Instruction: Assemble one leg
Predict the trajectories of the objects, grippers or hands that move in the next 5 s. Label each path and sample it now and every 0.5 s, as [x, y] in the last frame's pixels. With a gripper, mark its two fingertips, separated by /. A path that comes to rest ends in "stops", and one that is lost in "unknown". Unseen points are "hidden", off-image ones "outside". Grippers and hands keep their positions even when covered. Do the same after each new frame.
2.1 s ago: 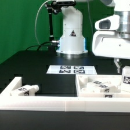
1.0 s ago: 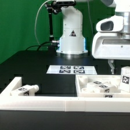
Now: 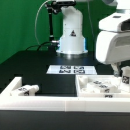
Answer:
gripper: [120, 76]/outside [125, 75]/outside [124, 74]/outside [125, 73]/outside [118, 73]/outside [121, 75]/outside [124, 77]/outside [126, 75]/outside [124, 74]/outside [125, 73]/outside [121, 74]/outside

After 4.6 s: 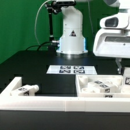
gripper: [125, 73]/outside [120, 74]/outside [121, 76]/outside [125, 77]/outside [126, 77]/outside [127, 75]/[129, 72] [125, 74]/outside [124, 73]/outside [123, 73]/outside [119, 73]/outside [117, 74]/outside

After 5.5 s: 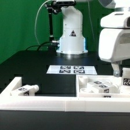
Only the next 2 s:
white tagged table leg: [127, 81] [126, 82] [123, 82] [116, 82] [112, 82]
white square tabletop: [104, 87] [103, 88] [101, 87] [96, 86] [94, 86]
white tagged table leg: [98, 85] [97, 85] [95, 84] [92, 83] [90, 83]
white tagged table leg: [104, 89] [104, 89] [101, 88] [95, 87] [92, 87]
gripper: [120, 76]/outside [123, 76]/[129, 73] [121, 76]/[127, 74] [111, 75]/[120, 74] [107, 75]/[120, 74]

